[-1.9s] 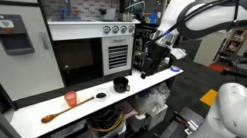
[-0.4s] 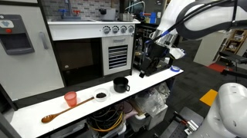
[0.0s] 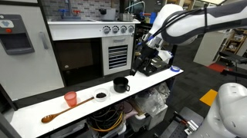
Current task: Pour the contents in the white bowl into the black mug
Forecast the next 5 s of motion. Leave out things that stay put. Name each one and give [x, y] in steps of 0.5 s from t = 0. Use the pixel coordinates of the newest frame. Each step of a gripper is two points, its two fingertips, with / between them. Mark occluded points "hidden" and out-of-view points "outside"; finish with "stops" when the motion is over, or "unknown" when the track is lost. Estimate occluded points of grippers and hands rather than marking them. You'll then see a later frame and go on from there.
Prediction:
gripper: [140, 71]/[133, 74] [127, 72]/[120, 74] [114, 76]/[105, 79] [108, 79]/[98, 85] [106, 80]/[96, 85] [106, 80]/[96, 85] [106, 80]/[96, 85] [103, 82]/[92, 87] [97, 86]/[86, 91] [98, 90]/[85, 95] [101, 91]/[89, 96]

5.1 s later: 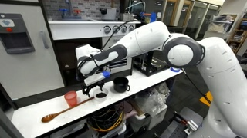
white bowl: [101, 95] [101, 95] [101, 95] [101, 95] [101, 95] [100, 95] [98, 95] [97, 95] [96, 94] [98, 93] [102, 91]
dark beans: [101, 95] [101, 95] [101, 95] [101, 95] [101, 95] [100, 95] [97, 95] [97, 95] [95, 94] [97, 93] [101, 91]
wooden slotted spoon: [64, 111] [64, 111] [64, 111] [64, 111] [64, 111] [63, 111] [60, 114] stops
gripper: [101, 91]/[90, 96] [99, 90]/[89, 96] [97, 91]/[86, 97] [96, 92]/[85, 99] [97, 93]/[86, 100] [95, 96]/[88, 100] [91, 98]/[91, 98] [91, 98]/[90, 98] [89, 97]/[89, 97] [91, 95]/[91, 96] [95, 94]/[94, 94]

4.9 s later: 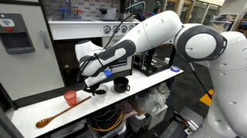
white bowl: [101, 91] [106, 87] [109, 83] [110, 80] [108, 79] [107, 79] [107, 78] [108, 77] [111, 77] [112, 77] [114, 77]
dark beans: [100, 92] [105, 88] [108, 83] [109, 80] [107, 80] [107, 79] [107, 79] [108, 79] [111, 78] [113, 79] [115, 79]
gripper: [94, 94]/[94, 94] [99, 90]/[99, 90] [104, 84]/[103, 84] [104, 81]/[104, 81] [104, 81]/[103, 81] [103, 80]/[103, 80] [103, 81]/[103, 81] [106, 80]/[106, 80] [109, 79]/[109, 80] [112, 81]/[111, 81] [114, 81]/[113, 81]

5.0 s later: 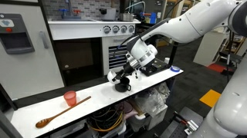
white bowl: [114, 77] [116, 77] [118, 78] stops
dark beans: [115, 79] [118, 79] [119, 80] stops
gripper: [114, 81]/[113, 81] [116, 81]/[116, 81] [117, 81]/[117, 81] [119, 81]/[119, 81] stops

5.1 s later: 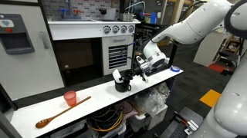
white bowl: [118, 76] [118, 76] [118, 75] [118, 74] [118, 74] [118, 74] [118, 72] [119, 70] [119, 69] [119, 69] [120, 68]
gripper: [120, 80]/[120, 80] [120, 80]/[120, 80] [120, 79]/[120, 79] [120, 78]/[120, 78] [120, 78]/[121, 79] [121, 80]/[121, 80] [121, 79]/[121, 79] [121, 74]/[121, 74] [121, 74]/[121, 74] stops

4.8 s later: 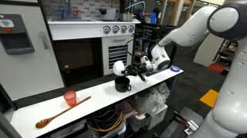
white bowl: [119, 68] [122, 67] [122, 67] [122, 66] [122, 66] [122, 65] [122, 64] [122, 63] [122, 63] [121, 63] [121, 65]
gripper: [122, 73]/[122, 73] [124, 71]/[124, 72] [124, 71]/[125, 71] [124, 71]/[125, 71] [125, 70]/[125, 70] [125, 69]/[125, 69] [125, 68]/[125, 69] [124, 68]/[125, 68] [124, 66]/[124, 67] [124, 67]/[124, 67] [124, 71]/[124, 71]

